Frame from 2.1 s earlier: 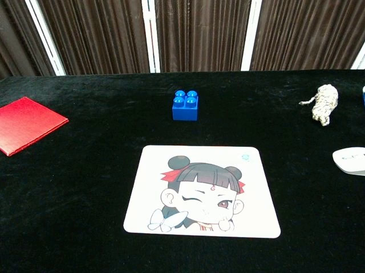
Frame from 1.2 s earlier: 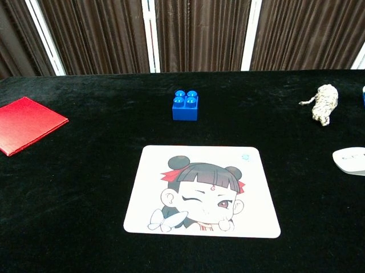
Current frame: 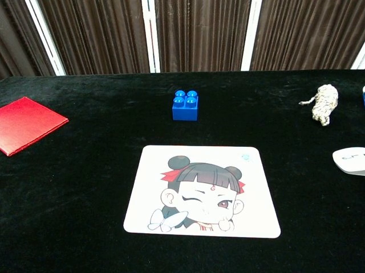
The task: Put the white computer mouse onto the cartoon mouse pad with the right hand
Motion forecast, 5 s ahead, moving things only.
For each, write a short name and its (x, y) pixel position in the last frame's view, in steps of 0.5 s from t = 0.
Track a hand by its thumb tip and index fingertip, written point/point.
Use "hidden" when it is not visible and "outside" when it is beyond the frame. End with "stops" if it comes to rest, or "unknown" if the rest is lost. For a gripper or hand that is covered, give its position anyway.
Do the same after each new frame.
white computer mouse: (359, 162) (359, 162) (359, 162) (359, 161) (359, 161) (357, 157) (357, 154) (361, 152) hidden hidden hidden
right robot hand: outside (362, 166)/(343, 108) (341, 172)/(327, 115) (346, 174)/(333, 118) (349, 174)/(337, 119) (343, 165)/(335, 114) (335, 156)/(330, 107) (340, 150)/(336, 104) (349, 144)/(347, 99) (357, 142)/(357, 97) outside

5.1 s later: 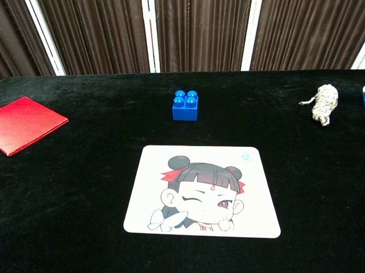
right robot hand: outside outside outside (364, 148)/(353, 111) (364, 154)/(359, 120) outside outside outside outside outside outside

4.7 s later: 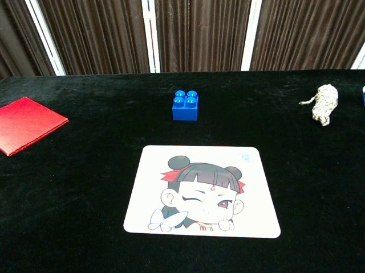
white computer mouse: hidden hidden (336, 122) (266, 121) (222, 145) (206, 166) (206, 176) stops
right robot hand: outside outside (350, 132)/(321, 111) (280, 131)/(252, 113) (237, 154)/(208, 135) (221, 175)/(192, 157) (222, 185)/(193, 167) (227, 180)/(194, 162) (249, 151)/(198, 125) (350, 120)/(332, 64) outside

